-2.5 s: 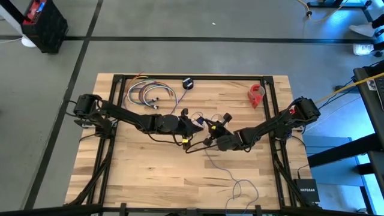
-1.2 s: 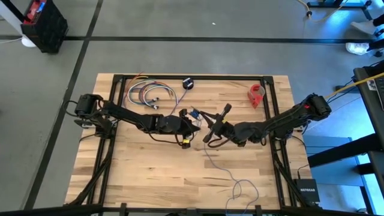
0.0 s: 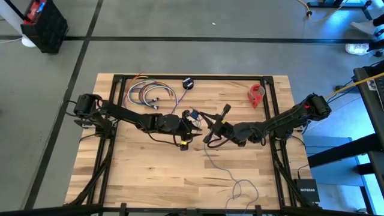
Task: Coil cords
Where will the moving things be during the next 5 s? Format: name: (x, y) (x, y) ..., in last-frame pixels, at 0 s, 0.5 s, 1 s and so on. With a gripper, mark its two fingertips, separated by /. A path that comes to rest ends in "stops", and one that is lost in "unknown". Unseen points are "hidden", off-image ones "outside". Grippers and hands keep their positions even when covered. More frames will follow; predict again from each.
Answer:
blue cord spool: (194, 114) (193, 116) (194, 118) (201, 126) (206, 128) (202, 124) (196, 117) (193, 113) (197, 109) (198, 108) (203, 124)
robot's left gripper: (202, 130)/(202, 134) (200, 129)/(200, 129) (196, 124)/(196, 124) (191, 120)/(191, 120) (189, 118)/(189, 119) (197, 123)/(197, 123) (203, 127)/(203, 127) (203, 127)/(203, 127) (203, 127)/(203, 127) (202, 126)/(202, 127) (194, 120)/(194, 120)
robot's right gripper: (200, 113)/(200, 112) (198, 115)/(198, 115) (199, 116)/(199, 115) (207, 126)/(207, 126) (211, 128)/(211, 128) (207, 124)/(207, 124) (200, 114)/(200, 114) (199, 110)/(199, 110) (203, 106)/(203, 106) (204, 105)/(205, 105) (209, 123)/(209, 123)

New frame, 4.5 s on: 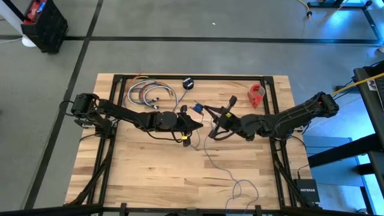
blue cord spool: (198, 108) (203, 124) (203, 129) (199, 119) (190, 114) (187, 110) (191, 110) (194, 110) (194, 108) (193, 110) (192, 114)
robot's left gripper: (202, 126)/(202, 127) (194, 120)/(194, 120) (189, 119)/(189, 119) (192, 122)/(192, 122) (195, 123)/(195, 123) (195, 123)/(195, 124) (195, 123)/(195, 124) (193, 123)/(193, 123) (192, 120)/(192, 121) (192, 122)/(192, 123) (190, 120)/(190, 120)
robot's right gripper: (204, 105)/(205, 105) (209, 123)/(209, 123) (210, 130)/(210, 129) (205, 118)/(205, 118) (196, 112)/(196, 112) (193, 107)/(193, 107) (196, 105)/(196, 105) (200, 107)/(200, 107) (199, 107)/(200, 107) (199, 108)/(200, 107) (198, 112)/(198, 112)

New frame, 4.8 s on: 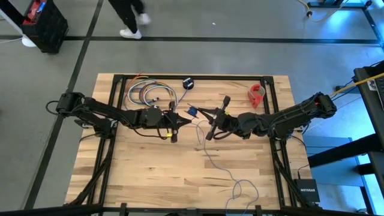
blue cord spool: (192, 111) (193, 118) (193, 120) (188, 113) (185, 110) (183, 110) (182, 109) (182, 107) (183, 105) (184, 106) (183, 109)
robot's left gripper: (191, 121)/(191, 121) (183, 114)/(183, 115) (181, 115)/(181, 115) (186, 117)/(186, 117) (191, 118)/(191, 118) (191, 118)/(191, 118) (191, 120)/(191, 121) (190, 119)/(191, 123) stops
robot's right gripper: (198, 109)/(198, 109) (199, 119)/(199, 119) (198, 117)/(198, 117) (193, 111)/(193, 110) (190, 108)/(190, 107) (188, 105)/(188, 104) (187, 106)/(187, 106) (187, 104)/(187, 104) (189, 102)/(189, 101) (189, 102)/(190, 102) (188, 106)/(188, 106)

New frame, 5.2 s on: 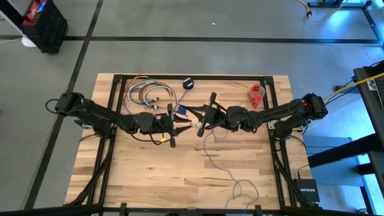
blue cord spool: (182, 110) (182, 111) (181, 111) (189, 121) (198, 130) (194, 122) (189, 117) (187, 116) (185, 114) stops
robot's left gripper: (192, 122)/(192, 127) (194, 125)/(194, 127) (194, 123)/(194, 123) (192, 121)/(192, 121) (188, 119)/(188, 120) (185, 121)/(185, 121) (189, 122)/(189, 122) (192, 123)/(192, 123) (192, 123)/(192, 126) (192, 122)/(192, 127) (193, 125)/(194, 129)
robot's right gripper: (186, 107)/(186, 107) (186, 108)/(186, 107) (186, 107)/(186, 106) (194, 117)/(194, 117) (204, 126)/(204, 126) (201, 119)/(201, 118) (194, 113)/(194, 113) (191, 110)/(191, 110) (188, 110)/(188, 110) stops

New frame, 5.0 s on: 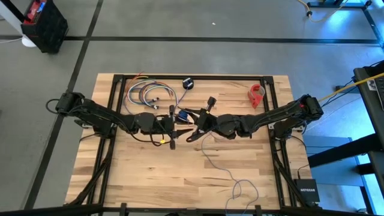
blue cord spool: (183, 115) (186, 118) (189, 122) (193, 126) (197, 129) (199, 131) (192, 126) (186, 115) (178, 114) stops
robot's left gripper: (193, 125)/(194, 129) (195, 124)/(195, 124) (195, 123)/(195, 123) (195, 123)/(195, 124) (193, 123)/(193, 123) (182, 120)/(182, 120) (181, 121)/(181, 122) (182, 124)/(182, 124) (187, 124)/(187, 124) stops
robot's right gripper: (185, 109)/(186, 109) (183, 110)/(183, 110) (189, 113)/(189, 113) (194, 119)/(194, 119) (199, 124)/(199, 123) (202, 125)/(202, 125) (196, 120)/(196, 120) (189, 111)/(189, 111) (180, 108)/(180, 108) stops

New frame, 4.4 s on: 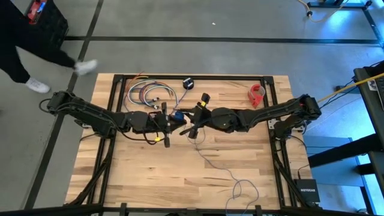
blue cord spool: (179, 115) (181, 114) (183, 113) (184, 113) (184, 114) (184, 114) (184, 117) (187, 119) (192, 119) (197, 120) (195, 121)
robot's left gripper: (187, 123)/(187, 123) (187, 124)/(187, 124) (186, 123)/(187, 129) (191, 127)/(191, 134) (200, 133)/(199, 140) (199, 134)/(198, 138) (199, 135)/(199, 135) (186, 123)/(186, 123) (180, 122)/(180, 122) (182, 123)/(182, 123) (185, 122)/(185, 122)
robot's right gripper: (180, 110)/(180, 109) (180, 112)/(180, 112) (182, 109)/(183, 109) (184, 109)/(184, 108) (184, 109)/(184, 109) (184, 109)/(184, 109) (184, 109)/(184, 109) (188, 119)/(188, 119) (196, 125)/(196, 125) (202, 118)/(202, 118) (197, 116)/(197, 116)

